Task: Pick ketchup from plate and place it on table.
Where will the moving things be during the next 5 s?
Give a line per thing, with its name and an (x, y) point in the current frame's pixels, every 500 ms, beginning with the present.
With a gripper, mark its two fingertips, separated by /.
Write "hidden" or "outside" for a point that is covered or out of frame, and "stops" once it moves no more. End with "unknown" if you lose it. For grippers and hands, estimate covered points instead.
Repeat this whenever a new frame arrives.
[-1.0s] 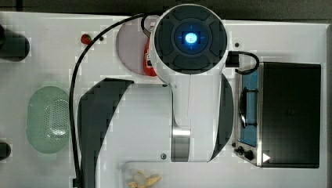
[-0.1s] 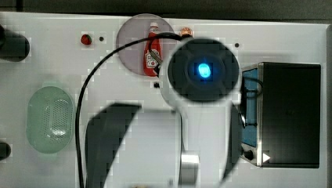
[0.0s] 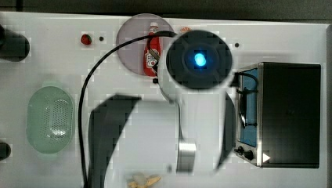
red ketchup bottle: (153, 51) (153, 51) hidden hidden hidden hidden hidden hidden hidden hidden (187, 82)
gripper: (190, 101)/(165, 78) (173, 93)/(151, 77) (170, 73)/(146, 64) (170, 50)/(147, 48) (165, 56)/(144, 54) (165, 56)/(144, 55) (160, 52)/(146, 51) (160, 51)/(146, 50) (162, 45)/(146, 43) (184, 39)/(162, 34) (194, 87)/(175, 81)

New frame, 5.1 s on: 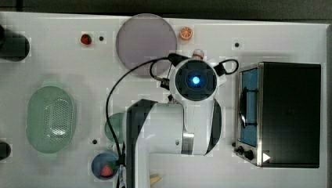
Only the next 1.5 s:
red ketchup bottle: (187, 82) (183, 102) hidden (181, 107)
gripper: (194, 94)/(175, 89) (188, 113)/(173, 108) (188, 117)/(168, 111) (190, 107)/(167, 100)

